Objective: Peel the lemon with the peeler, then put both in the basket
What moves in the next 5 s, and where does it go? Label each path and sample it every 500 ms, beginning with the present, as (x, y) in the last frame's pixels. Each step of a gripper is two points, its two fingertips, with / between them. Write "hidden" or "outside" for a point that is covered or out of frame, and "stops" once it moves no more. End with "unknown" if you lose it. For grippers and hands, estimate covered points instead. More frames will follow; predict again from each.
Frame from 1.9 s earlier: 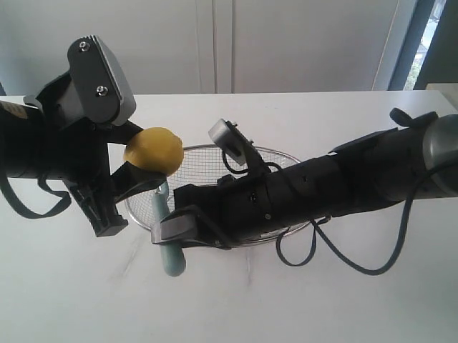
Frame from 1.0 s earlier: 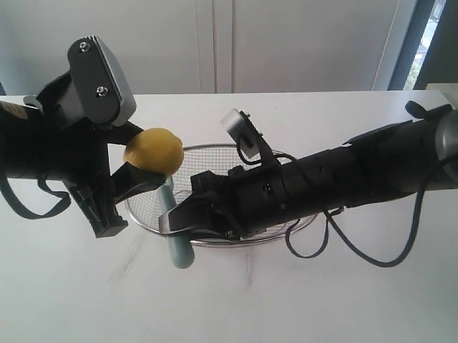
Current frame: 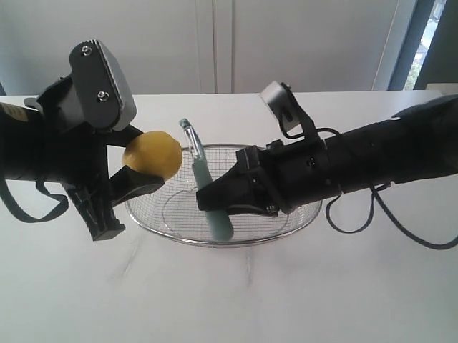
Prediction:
teal peeler: (205, 180) (260, 152) (296, 167) (267, 197) (210, 212) (181, 214) (191, 199) (210, 180) (251, 161) (272, 175) (231, 206)
robot's right gripper: (196, 201)/(207, 206) (245, 169)/(256, 173) (302, 199)/(317, 200) (250, 220)/(262, 225) (164, 244)/(178, 247) (162, 236)/(176, 240) (177, 220)/(189, 225) (191, 207)/(202, 212) (235, 176)/(245, 181) (309, 181)/(326, 182) (240, 224)/(254, 229)

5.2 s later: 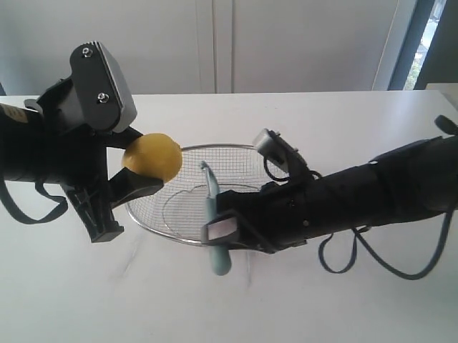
yellow lemon: (152, 158) (152, 158) (152, 157) (151, 156) (149, 151) stops
teal peeler: (215, 218) (162, 215) (167, 205) (177, 199) (184, 187) (202, 161) (262, 121) (313, 84) (308, 104) (273, 168) (256, 190)
robot's left gripper: (138, 142)/(161, 187) (138, 142)/(161, 187) (138, 140)/(161, 185) (138, 141)/(161, 186) (133, 132)/(158, 178) stops
robot's right gripper: (202, 238)/(215, 243) (144, 232)/(156, 238) (158, 219)/(169, 226) (165, 217)/(176, 224) (174, 207)/(183, 215) (193, 184)/(201, 192) (265, 134)/(273, 140) (326, 100)/(341, 98) (276, 165)/(290, 158) (268, 199)/(281, 192) (256, 214)/(268, 206)

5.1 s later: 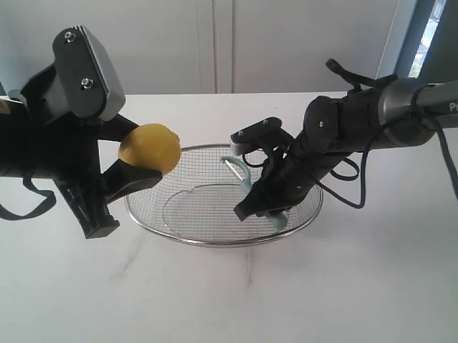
yellow lemon: (149, 149) (149, 149) (149, 149) (149, 149) (159, 135) (176, 136) (186, 158) (193, 173) (200, 189) (201, 195) (200, 176)
teal peeler: (254, 191) (254, 191) (252, 198) (251, 204) stops
robot's left gripper: (134, 133)/(159, 179) (134, 133)/(159, 179) (134, 133)/(159, 179) (134, 133)/(159, 179) (135, 132)/(160, 177) (175, 127)/(206, 147) (172, 164)/(202, 180) (184, 195)/(215, 208) (187, 193)/(217, 206) (186, 196)/(216, 209) (184, 161)/(216, 173)
robot's right gripper: (255, 213)/(268, 205) (255, 211)/(268, 204) (254, 218)/(269, 208) (251, 170)/(268, 159) (406, 129)/(407, 129) (408, 144)/(408, 144) (409, 147)/(409, 146) (409, 147)/(409, 146) (409, 147)/(409, 147) (410, 147)/(410, 146) (410, 140)/(410, 140)

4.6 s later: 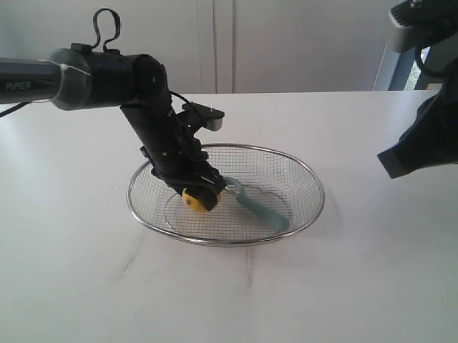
yellow lemon: (201, 194) (200, 171) (200, 188) (197, 194) (194, 197) stops
robot's left gripper: (185, 194)/(216, 206) (183, 157)/(216, 169) (184, 186)/(216, 199) (186, 194)/(216, 208) (181, 193)/(220, 212) (173, 106)/(213, 128) (136, 49)/(138, 50) (105, 91)/(107, 92) (104, 90)/(106, 92) outside outside
robot's right gripper: (410, 146)/(410, 146) (410, 140)/(410, 140) (410, 140)/(411, 140) (411, 140)/(411, 140) (411, 140)/(411, 140) (409, 137)/(409, 137) (402, 123)/(402, 123) stops

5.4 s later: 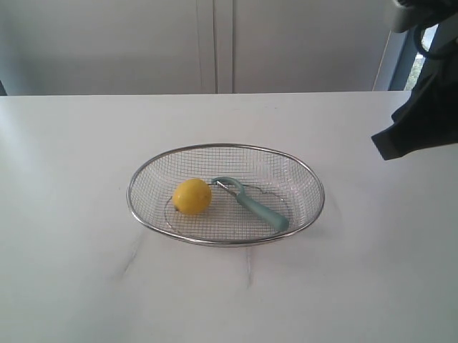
robot's right gripper: (402, 122)/(402, 122) (402, 122)/(402, 121) (403, 121)/(403, 121) (403, 121)/(403, 121) (403, 121)/(403, 121) (403, 121)/(403, 121) (403, 121)/(403, 121) (419, 109)/(419, 109) outside outside outside

